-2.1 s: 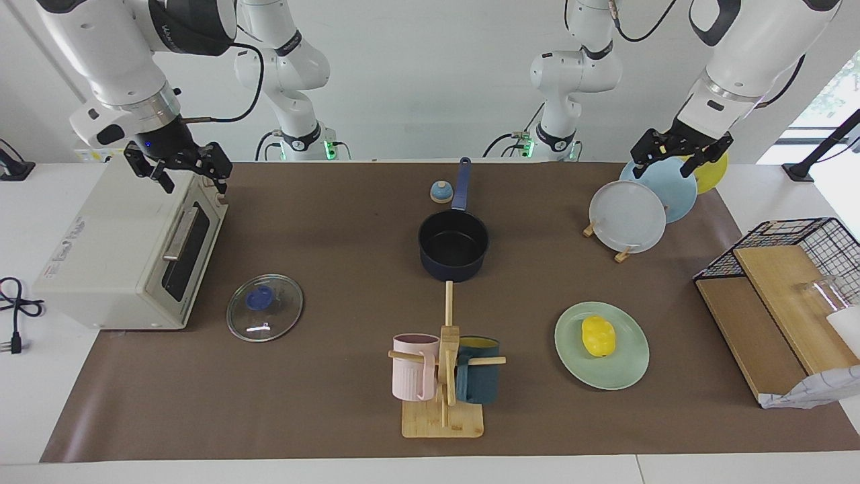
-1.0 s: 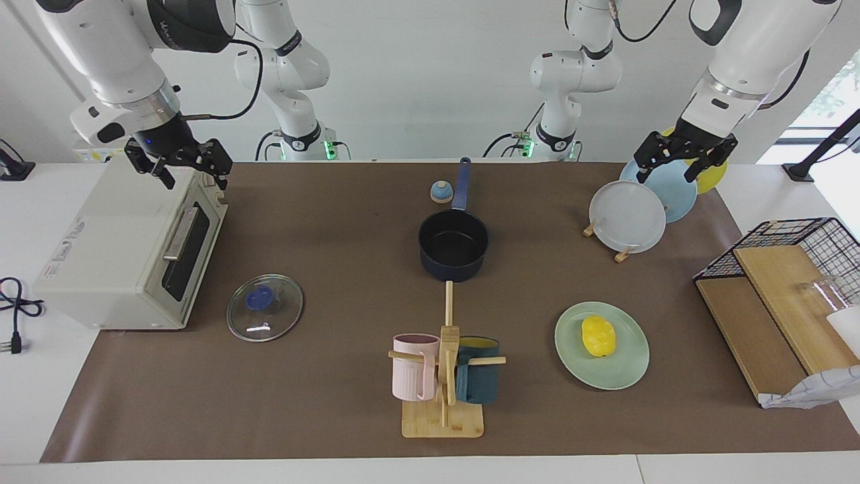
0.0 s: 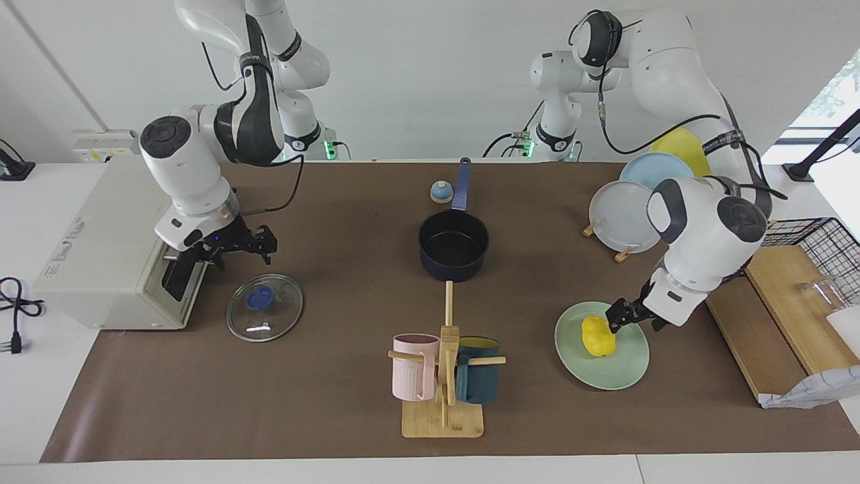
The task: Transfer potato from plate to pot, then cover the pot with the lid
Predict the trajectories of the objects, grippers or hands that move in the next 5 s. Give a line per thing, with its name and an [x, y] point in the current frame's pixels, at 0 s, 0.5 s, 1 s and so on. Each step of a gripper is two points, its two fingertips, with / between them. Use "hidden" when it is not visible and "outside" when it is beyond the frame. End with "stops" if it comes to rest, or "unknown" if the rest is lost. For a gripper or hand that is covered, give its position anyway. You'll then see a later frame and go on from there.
yellow potato: [598, 336] [599, 338] [599, 339] [600, 339] [605, 337] [576, 279] [500, 224] [466, 217] [459, 225] [454, 232] [454, 237]
glass lid with blue knob: [265, 307] [265, 307] [265, 307] [265, 307] [265, 306] [267, 303] [281, 288] [310, 276] [341, 269] [365, 264] [374, 262]
robot's left gripper: [615, 329]/[655, 326] [595, 342]/[634, 340] [585, 343]/[623, 342] [583, 340]/[620, 339] [591, 342]/[618, 341] [578, 279]/[605, 275] [475, 217]/[502, 213] [447, 225]/[472, 222] [442, 232]/[465, 230] [440, 234]/[463, 233] [440, 242]/[463, 240]
robot's right gripper: [224, 266]/[267, 261] [238, 293]/[279, 287] [244, 309]/[284, 301] [244, 308]/[283, 298] [248, 309]/[277, 301] [250, 306]/[276, 298] [261, 291]/[288, 282] [303, 273]/[331, 266] [344, 261]/[372, 256] [353, 261]/[381, 256] [362, 258]/[390, 254]

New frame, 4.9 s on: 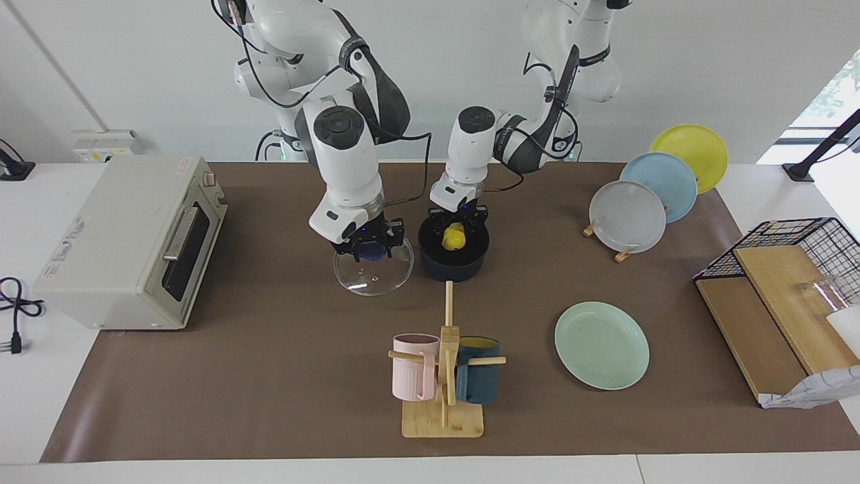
glass lid with blue knob: [374, 262] [377, 261] [379, 260] [405, 242] [434, 237] [448, 242] [455, 236] stops
robot's left gripper: [440, 240]/[463, 238] [439, 243]/[462, 241] [439, 240]/[474, 237] [502, 216]/[541, 211] [600, 189]/[643, 186] [615, 173]/[659, 173] [620, 178]/[663, 177] [636, 186]/[681, 186] [632, 183]/[677, 183] stops
robot's right gripper: [358, 259]/[387, 255] [363, 257]/[391, 253] [364, 257]/[392, 253] [390, 239]/[418, 235] [423, 229]/[450, 226] [440, 239]/[466, 236] [446, 231]/[471, 228] stops

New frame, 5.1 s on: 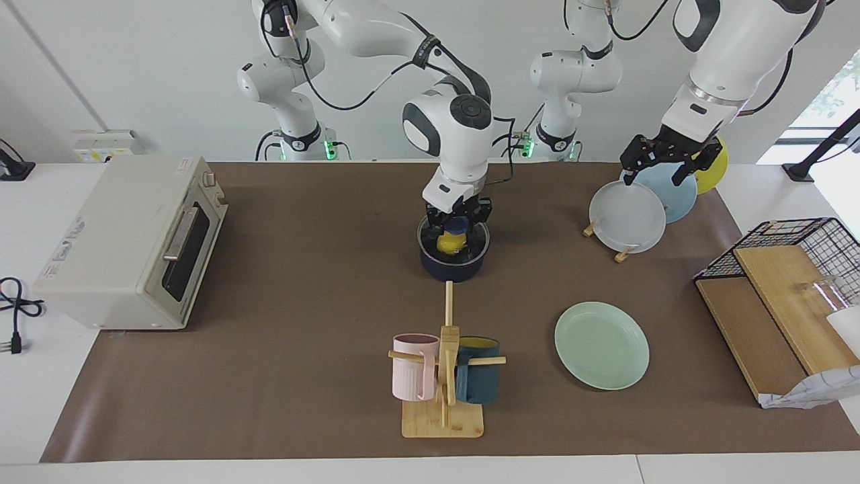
robot's right gripper: [442, 233]/[468, 231] [427, 237]/[465, 235] [352, 238]/[396, 236] [231, 216]/[280, 214] [196, 193]/[244, 195] [195, 185]/[243, 187] [186, 192]/[233, 194] [191, 194]/[239, 195] stops

